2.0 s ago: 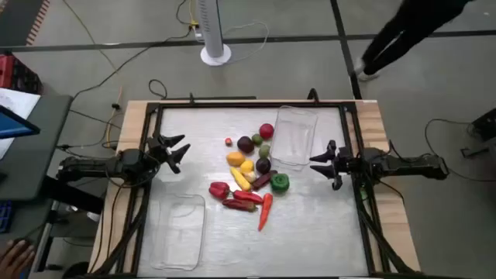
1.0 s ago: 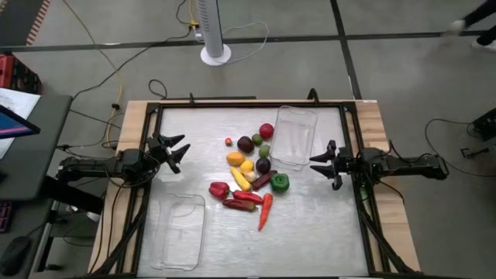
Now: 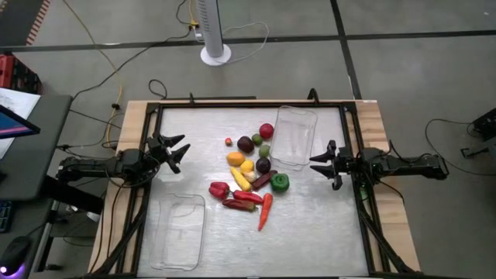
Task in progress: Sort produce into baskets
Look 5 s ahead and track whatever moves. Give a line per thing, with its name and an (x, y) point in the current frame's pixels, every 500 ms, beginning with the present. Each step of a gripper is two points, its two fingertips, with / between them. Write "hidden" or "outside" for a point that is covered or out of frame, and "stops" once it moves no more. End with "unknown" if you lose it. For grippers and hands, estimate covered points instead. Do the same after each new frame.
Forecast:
dark purple avocado: (246, 144) (246, 144) (246, 144) (246, 144) (246, 144) (246, 144) (246, 144) (246, 144) (247, 145) (244, 149) (223, 169)
robot's left gripper: (185, 136)/(190, 145) (185, 136)/(190, 145) (185, 136)/(190, 143) (189, 140)/(192, 149) (196, 134)/(200, 142) (208, 124)/(214, 132) (230, 129)/(234, 138) (245, 129)/(251, 143) (246, 135)/(251, 150) (248, 137)/(252, 150) (248, 133)/(250, 146)
robot's right gripper: (311, 167)/(310, 159) (311, 167)/(310, 159) (312, 164)/(311, 158) (313, 157)/(312, 152) (321, 135)/(323, 130) (311, 138)/(313, 133) (294, 145)/(298, 136) (292, 153)/(296, 143) stops

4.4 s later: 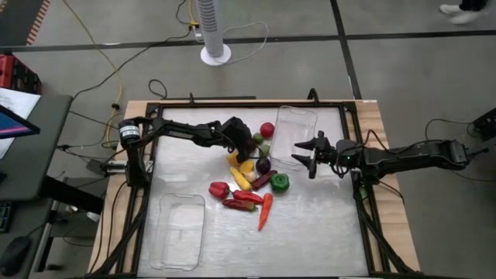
dark purple avocado: (248, 145) (227, 165) (206, 185) (190, 202) (188, 207) (187, 212) stops
red bell pepper: (219, 190) (219, 190) (219, 190) (219, 190) (219, 190) (219, 190) (219, 190) (221, 187) (241, 171) (274, 145) (297, 136)
robot's left gripper: (248, 137)/(253, 150) (248, 132)/(251, 145) (222, 173)/(219, 186) (192, 190)/(196, 206) (202, 180)/(206, 198) (220, 175)/(221, 194) (223, 179)/(219, 199) (225, 181)/(221, 194) (248, 156)/(247, 171) (277, 130)/(280, 146) (275, 131)/(277, 151)
robot's right gripper: (292, 155)/(295, 145) (292, 155)/(296, 145) (294, 155)/(297, 144) (294, 153)/(297, 143) (294, 152)/(297, 142) (294, 151)/(297, 142) (294, 152)/(297, 142) (294, 152)/(297, 142) (294, 151)/(297, 142) (302, 148)/(305, 138) (302, 151)/(305, 141)

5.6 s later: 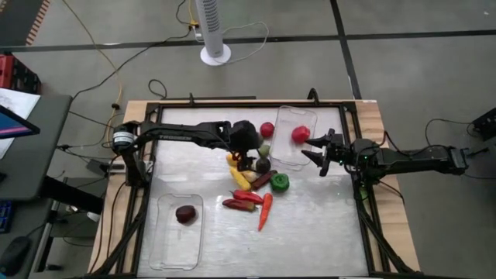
dark purple avocado: (186, 214) (186, 214) (186, 214) (186, 214) (186, 214) (186, 214) (183, 214) (176, 215) stops
orange mango: (236, 159) (236, 159) (236, 160) (232, 167) (227, 177) hidden hidden (194, 208) stops
dark red chili pepper: (239, 205) (239, 205) (239, 205) (239, 205) (239, 205) (239, 205) (239, 205) (239, 205) (239, 205) (239, 204) (246, 184)
robot's left gripper: (254, 141)/(255, 157) (239, 146)/(239, 162) (236, 152)/(235, 167) (233, 156)/(233, 165) (224, 178)/(223, 188) (188, 193)/(189, 205) (186, 194)/(190, 210) (228, 189)/(229, 205) (232, 194)/(231, 209) (233, 198)/(233, 204) (240, 177)/(240, 183)

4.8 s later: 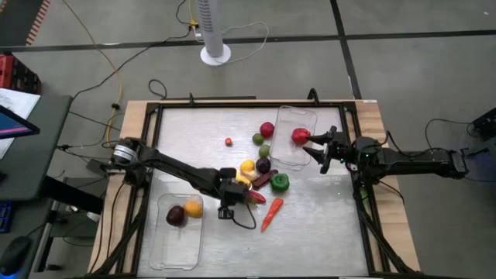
dark red chili pepper: (239, 198) (257, 164) (275, 137) (288, 157) stops
bright red chili pepper: (250, 196) (250, 195) (250, 195) (250, 195) (250, 195) (250, 195) (250, 195) (251, 195) (258, 181) (271, 161) (278, 148)
robot's left gripper: (236, 193)/(236, 196) (253, 160)/(254, 164) (270, 138)/(271, 143) (277, 138)/(279, 150) (263, 164)/(262, 177) (254, 185)/(251, 198) (253, 189)/(250, 202) (250, 188)/(248, 196) (257, 176)/(256, 184) (272, 144)/(275, 151) (276, 136)/(280, 150)

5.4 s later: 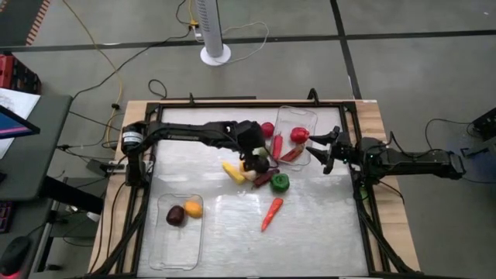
robot's left gripper: (256, 141)/(259, 154) (234, 134)/(239, 144) (227, 135)/(233, 145) (226, 138)/(230, 145) (230, 140)/(232, 143) (248, 142)/(249, 146) (229, 185)/(228, 188) (198, 211)/(198, 216) (188, 203)/(189, 210) (199, 186)/(201, 197) (229, 168)/(229, 178)

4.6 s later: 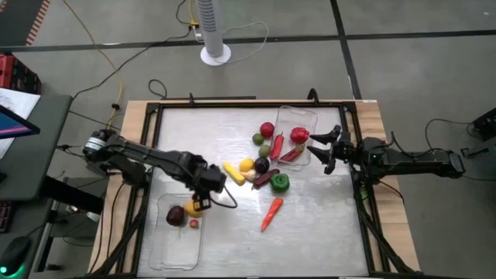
yellow corn cob: (234, 173) (234, 173) (234, 173) (239, 176) (259, 170) (282, 150) (287, 150) (288, 157) (288, 161) stops
robot's left gripper: (205, 182)/(207, 193) (233, 167)/(233, 178) (234, 166)/(231, 179) (235, 169)/(234, 174) (254, 172)/(253, 177) (282, 145)/(282, 150) (282, 145)/(283, 155) (266, 145)/(266, 160) (249, 149)/(253, 161) (246, 154)/(251, 167) (247, 155)/(250, 163)

